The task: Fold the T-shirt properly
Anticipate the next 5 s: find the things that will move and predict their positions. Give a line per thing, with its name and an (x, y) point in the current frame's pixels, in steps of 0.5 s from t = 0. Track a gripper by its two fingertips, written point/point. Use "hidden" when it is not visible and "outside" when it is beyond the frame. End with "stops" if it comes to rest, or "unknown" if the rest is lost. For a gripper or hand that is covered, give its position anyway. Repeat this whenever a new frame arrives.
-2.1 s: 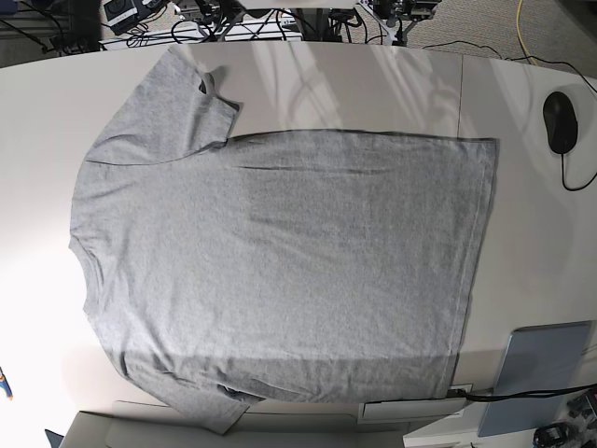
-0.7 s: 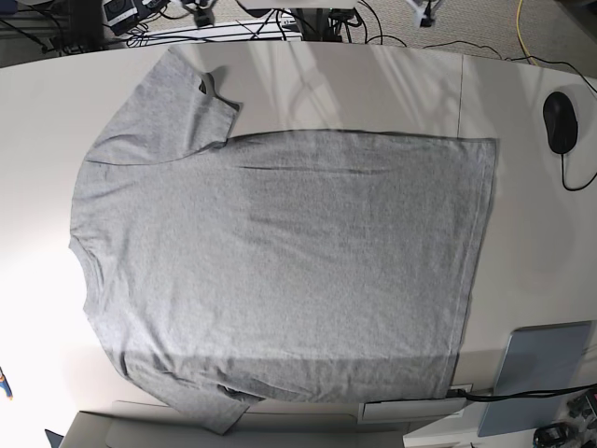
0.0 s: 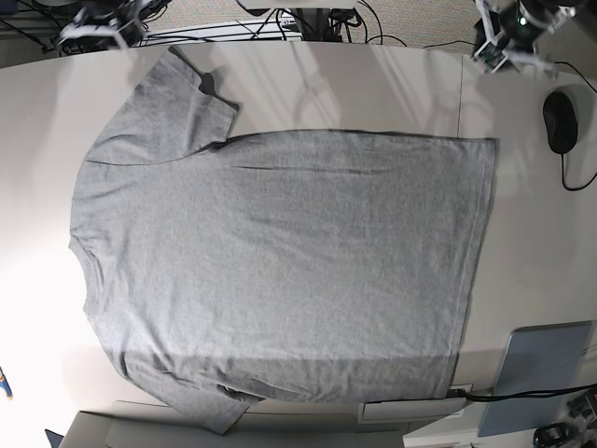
grey T-shirt: (268, 256) (268, 256) (268, 256) (268, 256) (267, 256) (266, 256) (265, 244) (265, 212) (267, 208) (267, 229) (268, 249)
robot's left gripper: (488, 70)/(478, 61) (482, 147)/(469, 125) (485, 174)/(474, 154) (476, 158)/(475, 156) (470, 157)/(470, 155) (470, 157)/(470, 155) (472, 147)/(471, 146) (481, 85)/(481, 83) (490, 121)/(489, 119) (470, 159)/(468, 158) (472, 207)/(470, 206)
robot's right gripper: (134, 26)/(120, 36) (95, 64)/(73, 83) (89, 87)/(67, 106) (105, 77)/(89, 100) (114, 89)/(106, 112) (132, 128)/(126, 150) (114, 123)/(113, 124) (109, 74)/(109, 76) (86, 126)/(85, 127) (94, 187)/(93, 189) (102, 198)/(101, 199)

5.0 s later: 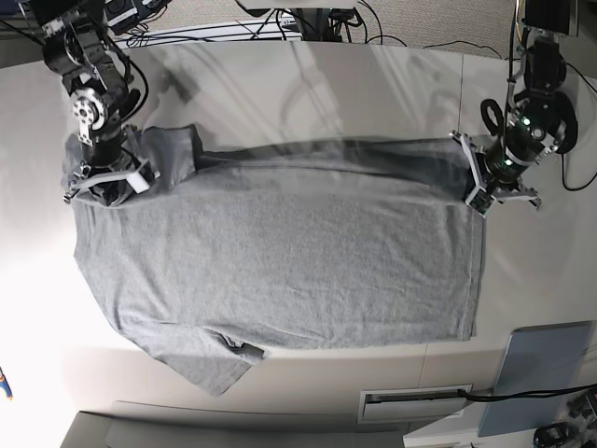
grey T-shirt: (268, 248) (266, 252) (265, 253) (265, 253) (265, 253) (266, 250) (279, 209) (283, 200) (275, 188) (274, 168) (278, 158)
robot's left gripper: (471, 205)/(470, 204) (472, 222)/(470, 220) (478, 236)/(476, 235) (485, 231)/(464, 219) (441, 200)/(441, 200) (437, 189)/(437, 189) (443, 117)/(443, 116) (442, 105)/(441, 104) (442, 102)/(441, 101) (447, 91)/(446, 90) (463, 93)/(463, 92)
robot's right gripper: (102, 197)/(101, 199) (101, 203)/(100, 204) (105, 202)/(103, 203) (94, 210)/(86, 217) (81, 191)/(80, 191) (102, 160)/(101, 160) (96, 111)/(96, 111) (78, 145)/(78, 145) (77, 123)/(76, 123) (71, 79)/(71, 79) (53, 108)/(52, 108)

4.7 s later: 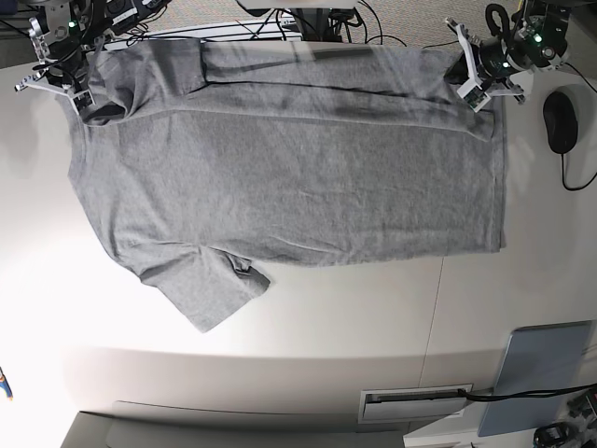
grey T-shirt: (276, 160) (279, 158) (279, 158) (279, 158) (279, 158) (279, 158) (281, 158) (284, 159) (281, 145) (274, 122) (272, 115)
robot's left gripper: (450, 76)/(450, 76) (499, 159)/(476, 147) (516, 252)/(493, 251) (518, 238)/(497, 241) (494, 238)/(484, 240) (490, 237)/(488, 237) (490, 237)/(488, 237) (490, 243)/(488, 243) (503, 231)/(501, 231) (502, 170)/(501, 170) (499, 150)/(497, 149)
robot's right gripper: (71, 79)/(71, 79) (40, 142)/(39, 142) (104, 202)/(82, 207) (132, 212)/(112, 217) (130, 226)/(110, 231) (124, 269)/(106, 271) (136, 254)/(121, 259) (124, 256)/(122, 256) (85, 244)/(84, 244) (75, 172)/(74, 172) (75, 127)/(74, 127)

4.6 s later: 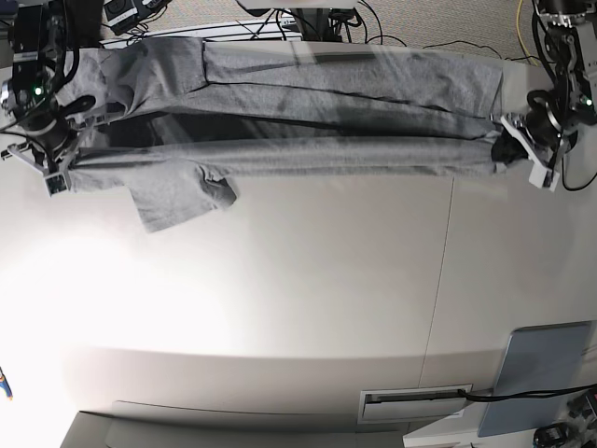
robot's left gripper: (500, 162)/(499, 162) (499, 150)/(497, 149) (499, 147)/(497, 146) (495, 148)/(493, 147) (505, 145)/(483, 136) (505, 145)/(483, 136) (505, 145)/(482, 136) (505, 145)/(482, 136) (505, 145)/(483, 136) (509, 148)/(486, 141) (493, 132)/(474, 130)
robot's right gripper: (72, 161)/(70, 162) (75, 123)/(74, 123) (71, 119)/(62, 122) (76, 158)/(61, 162) (140, 204)/(126, 206) (158, 203)/(153, 204) (168, 195)/(166, 196) (204, 95)/(202, 96) (212, 74)/(209, 77) (201, 85)/(188, 99) (198, 95)/(185, 109)

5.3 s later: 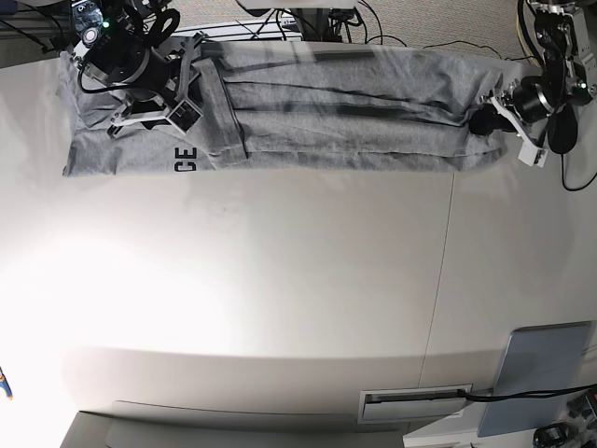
grey T-shirt: (279, 108) (290, 112) (272, 112) (242, 110) (235, 110) stops
robot's left gripper: (481, 131)/(477, 131) (511, 158)/(507, 157) (394, 128)/(389, 125) (289, 131)/(284, 128) (264, 154)/(235, 133) (292, 159)/(263, 134) (280, 117)/(252, 93) (270, 110)/(247, 93) (266, 99)/(244, 81) (258, 94)/(257, 93) (225, 86)/(224, 85)
robot's right gripper: (196, 97)/(183, 112) (175, 117)/(161, 130) (173, 125)/(158, 138) (81, 154)/(64, 162) (73, 155)/(56, 162) (55, 136)/(38, 139) (44, 109)/(29, 110) stops

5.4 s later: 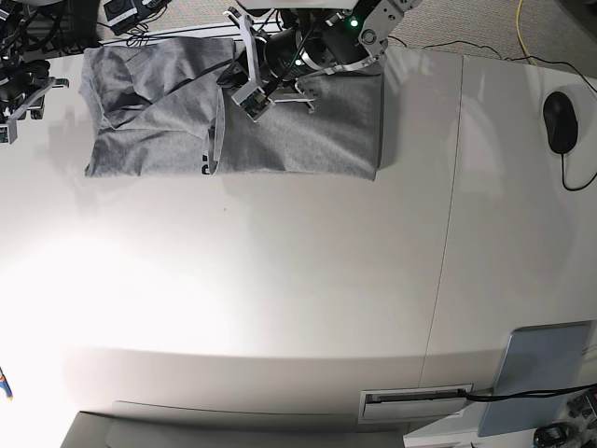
robot's left gripper: (223, 87)/(222, 86) (229, 97)/(209, 74) (257, 128)/(236, 105) (263, 128)/(242, 105) stops
robot's right gripper: (44, 109)/(29, 110) (44, 109)/(29, 110) (74, 118)/(51, 122) (87, 130)/(63, 129) (124, 118)/(105, 119) (133, 115)/(117, 116) (141, 118)/(125, 118) (152, 116)/(135, 115) (117, 114)/(99, 112) (152, 118)/(136, 117) (175, 113)/(171, 114)

